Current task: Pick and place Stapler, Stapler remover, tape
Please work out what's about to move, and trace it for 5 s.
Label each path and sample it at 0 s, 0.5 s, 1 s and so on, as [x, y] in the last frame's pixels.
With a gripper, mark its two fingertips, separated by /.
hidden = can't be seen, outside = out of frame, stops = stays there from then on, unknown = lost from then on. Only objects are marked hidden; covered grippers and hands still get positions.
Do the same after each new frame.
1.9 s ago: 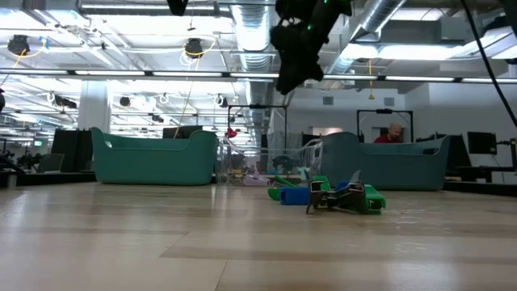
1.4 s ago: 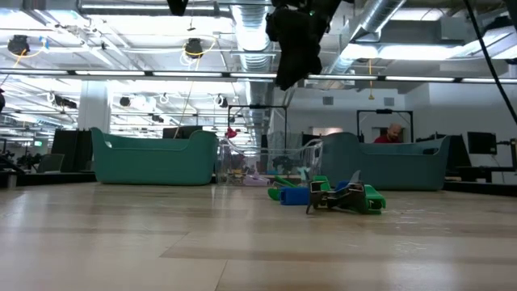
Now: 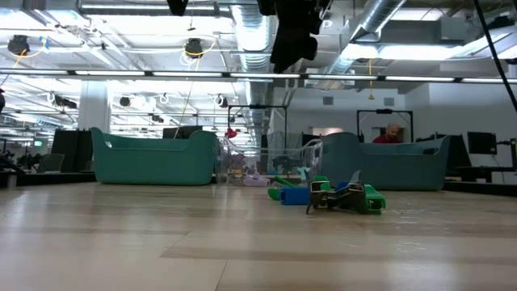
robot's right gripper: [273, 62]/[276, 72] [279, 27]/[278, 40] [321, 58]/[311, 71] [359, 89]/[327, 106] [344, 98]/[309, 116] [334, 84]/[308, 105] [391, 113]/[342, 129] [405, 148]/[354, 155] [351, 153]/[327, 157] [328, 142]/[310, 145] [327, 150]/[309, 153]

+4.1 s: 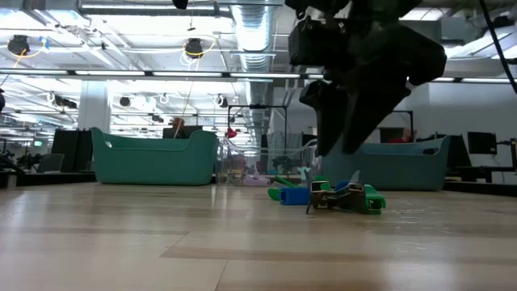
small green stapler: [322, 188] [322, 188] [322, 188] [322, 188] [322, 188] [322, 188] [322, 188] [323, 188] [324, 184] [322, 157] [300, 126]
small blue stapler: [349, 193] [349, 193] [349, 193] [349, 193] [356, 194] [374, 195] [381, 196] stops
robot's right gripper: [344, 152]/[322, 155] [330, 148]/[312, 150] [321, 144]/[304, 148] [317, 151]/[302, 152] [328, 196]/[312, 188] [329, 202]/[312, 193] [328, 202]/[314, 194] [327, 200]/[316, 195] [327, 199]/[316, 194] [327, 164]/[317, 163] [299, 128]/[295, 131]

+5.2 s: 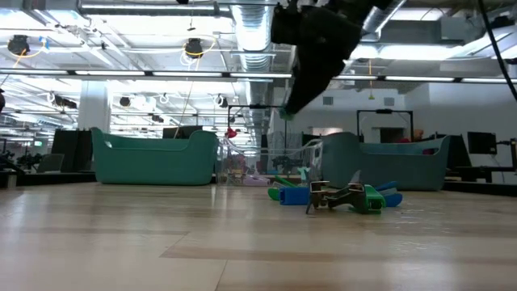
small green stapler: [288, 113] [289, 92] [308, 95] [331, 106] [353, 127] [364, 142] hidden hidden hidden hidden hidden
robot's right gripper: [288, 112]/[286, 117] [286, 88]/[287, 94] [299, 86]/[303, 91] [327, 106]/[333, 109] [344, 121]/[351, 122] [361, 147]/[368, 147] [360, 147]/[368, 146] [352, 133]/[360, 135] [361, 114]/[363, 118] [383, 95]/[373, 105] [407, 94]/[394, 108]

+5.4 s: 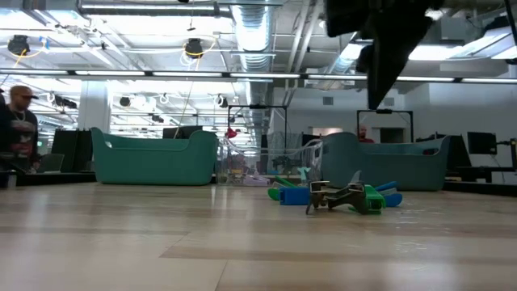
small blue stapler: [381, 196] [381, 196] [381, 196] [381, 196] [381, 196] [382, 196] [383, 196] [377, 182] [359, 148] [346, 133] [338, 135]
robot's right gripper: [378, 96]/[371, 110] [379, 154]/[371, 156] [375, 168]/[369, 169] [389, 194]/[381, 191] [386, 196]/[378, 193] [381, 195]/[377, 194] [379, 195]/[377, 194] [382, 189]/[380, 189] [358, 140]/[357, 143] [339, 131]/[340, 134] [332, 133]/[333, 136]

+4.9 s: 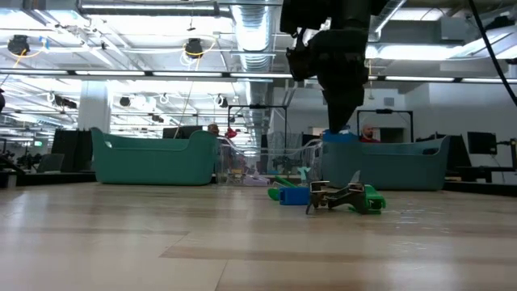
small blue stapler: [339, 135] [335, 136] [343, 108] [352, 123] [352, 130] [352, 134] hidden hidden hidden hidden hidden
robot's right gripper: [333, 132]/[334, 135] [329, 132]/[330, 134] [339, 106]/[341, 109] [349, 122]/[352, 122] [348, 132]/[352, 132] [347, 129]/[354, 129] [338, 100]/[346, 104] [342, 79]/[342, 88] [349, 69]/[342, 82] [351, 94]/[340, 108] [325, 77]/[316, 100]

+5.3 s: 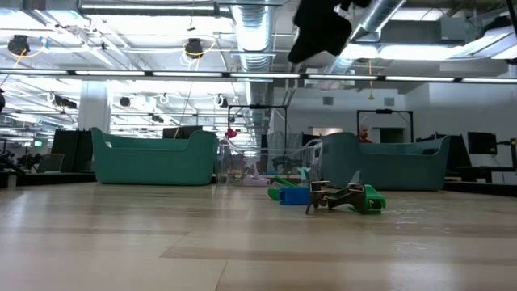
robot's right gripper: [299, 30]/[293, 62] [336, 41]/[320, 75] [386, 72]/[353, 101] [394, 107]/[350, 128] [398, 157]/[353, 161] [370, 158]/[333, 160] [384, 168]/[336, 167] [385, 191]/[341, 184] [387, 201]/[341, 192] [379, 199]/[341, 192] [384, 201]/[350, 195]

